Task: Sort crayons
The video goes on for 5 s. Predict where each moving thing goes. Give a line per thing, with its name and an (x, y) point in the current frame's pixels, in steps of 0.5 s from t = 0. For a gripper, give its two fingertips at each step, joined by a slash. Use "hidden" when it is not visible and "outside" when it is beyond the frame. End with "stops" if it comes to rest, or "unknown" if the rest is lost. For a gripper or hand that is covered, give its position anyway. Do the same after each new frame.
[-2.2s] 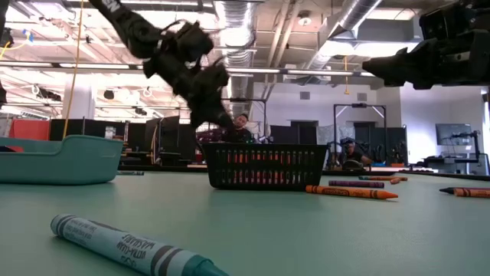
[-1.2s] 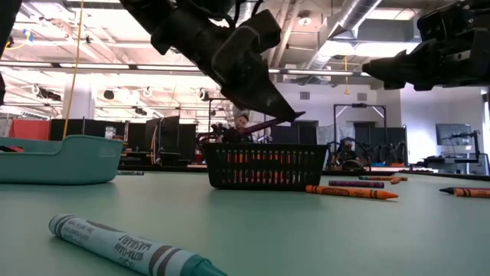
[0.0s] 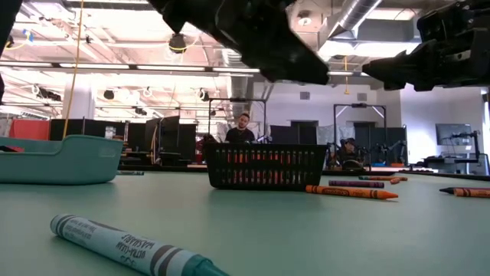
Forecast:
orange crayon: (351, 192) (351, 192) (351, 192) (351, 192) (385, 173) (346, 24) (295, 108) hidden hidden hidden hidden
robot's left gripper: (321, 81)/(320, 75) (384, 163)/(376, 172) (369, 190)/(362, 199) (354, 198)/(350, 202) (405, 170)/(405, 171) (373, 6)/(373, 4) (295, 120)/(295, 120) (283, 146)/(283, 146) (271, 135)/(267, 136) (219, 104)/(216, 104) (190, 84)/(188, 81)
robot's right gripper: (368, 65)/(361, 68) (368, 66)/(361, 69) (368, 68)/(361, 71) (368, 67)/(361, 70) (368, 67)/(361, 70) (368, 67)/(361, 70) (369, 66)/(362, 69) (368, 66)/(361, 69) (369, 71)/(362, 74) (361, 70)/(355, 75) (366, 107)/(369, 112)

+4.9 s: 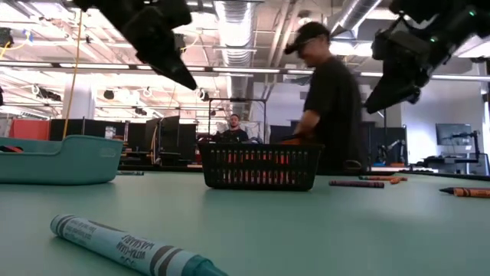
robot's left gripper: (196, 86)/(194, 84) (174, 73)/(172, 69) (158, 56)/(157, 52) (140, 57)/(139, 52) (134, 99)/(133, 96) stops
robot's right gripper: (362, 106)/(363, 110) (358, 138)/(361, 139) (360, 163)/(362, 163) (376, 155)/(380, 155) (395, 175)/(403, 174) (395, 177)/(403, 174) (386, 185)/(395, 184) (399, 189)/(409, 188) (402, 189)/(403, 188) (344, 150)/(344, 150) (267, 134)/(267, 134)

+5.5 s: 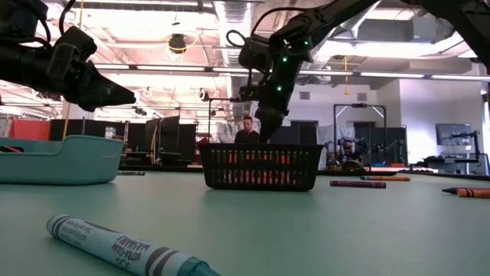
purple crayon: (475, 192) (475, 192) (475, 192) (475, 192) (475, 192) (475, 192) (475, 192) (479, 192) (478, 192) (458, 165) (382, 106)
robot's right gripper: (261, 143)/(262, 141) (295, 127)/(296, 126) (377, 65)/(375, 69) outside outside outside/(482, 185) outside/(484, 192) outside outside (454, 158)/(454, 158) (418, 138)/(418, 138)

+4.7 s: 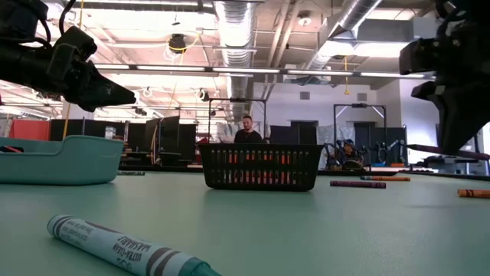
purple crayon: (449, 152) (338, 75) (255, 91) (246, 102) (244, 128) (247, 132) hidden hidden hidden hidden hidden
robot's right gripper: (447, 154)/(446, 153) (348, 88)/(347, 88) (259, 94)/(259, 94) (246, 93)/(246, 94) (241, 130)/(241, 130) (247, 133)/(247, 133) (256, 137)/(257, 143) (259, 147)/(259, 149) (264, 162)/(265, 162) (267, 187)/(267, 185) (263, 182)/(263, 182)

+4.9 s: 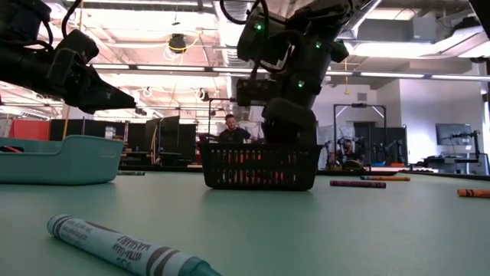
robot's right gripper: (264, 182)/(264, 182) (258, 180)/(259, 179) (248, 166)/(249, 165) (255, 182)/(256, 178) (255, 193)/(256, 191) (257, 191)/(257, 190) (243, 173)/(243, 173) (247, 168)/(248, 166) (251, 167)/(251, 163) (253, 167)/(253, 163) (263, 202)/(262, 196)

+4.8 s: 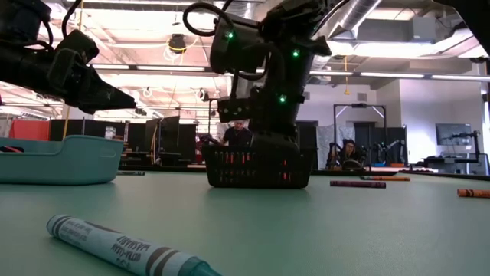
purple crayon: hidden hidden hidden (262, 103) (252, 82) (258, 104) (262, 126) (259, 128) hidden hidden hidden
robot's right gripper: (260, 189)/(260, 184) (260, 191)/(260, 188) (252, 154)/(252, 153) (270, 114)/(270, 114) (269, 96)/(269, 96) (273, 111)/(273, 111) (272, 142)/(272, 142) (265, 138)/(264, 138) (272, 145)/(271, 145) (270, 158)/(268, 156) (276, 168)/(274, 165)

